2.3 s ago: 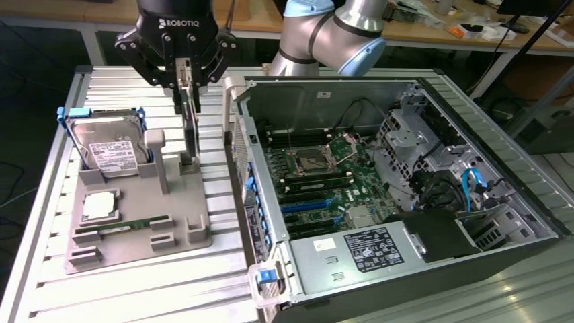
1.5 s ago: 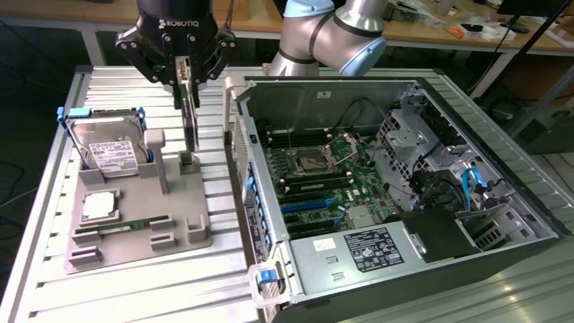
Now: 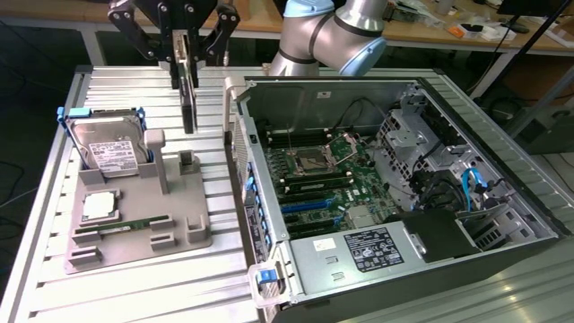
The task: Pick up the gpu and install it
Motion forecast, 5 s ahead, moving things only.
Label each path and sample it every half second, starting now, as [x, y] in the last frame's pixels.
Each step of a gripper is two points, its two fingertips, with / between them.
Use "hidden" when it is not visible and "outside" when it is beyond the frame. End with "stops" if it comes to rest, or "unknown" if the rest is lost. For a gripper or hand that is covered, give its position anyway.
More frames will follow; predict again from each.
graphics card: [186, 88] [195, 87] [205, 87] [221, 87] [237, 87] [253, 88] [272, 88] [288, 88] [303, 88] [317, 88] [326, 88]
gripper: [193, 82]/[179, 82] [198, 81]/[184, 81] [212, 81]/[198, 81] [228, 80]/[215, 81] [245, 80]/[232, 81] [262, 80]/[249, 80] [277, 79]/[265, 80] [293, 79]/[281, 80] [308, 79]/[297, 80] [323, 80]/[312, 80] [338, 80]/[328, 81]

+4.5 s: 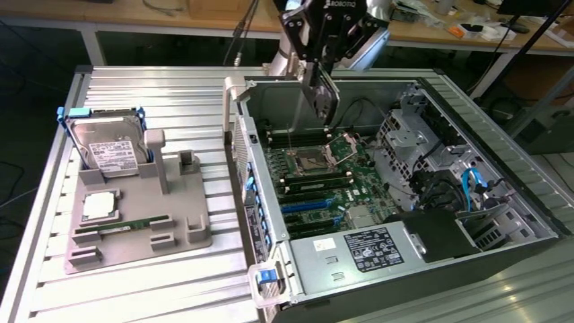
graphics card: [317, 88] [326, 88] [335, 88] [344, 88] [352, 88] stops
gripper: [323, 80]/[312, 80] [338, 80]/[328, 81] [351, 80]/[341, 81] [358, 80]/[348, 81] [358, 80]/[348, 81] [359, 81]/[349, 81] [360, 82]/[350, 83] stops

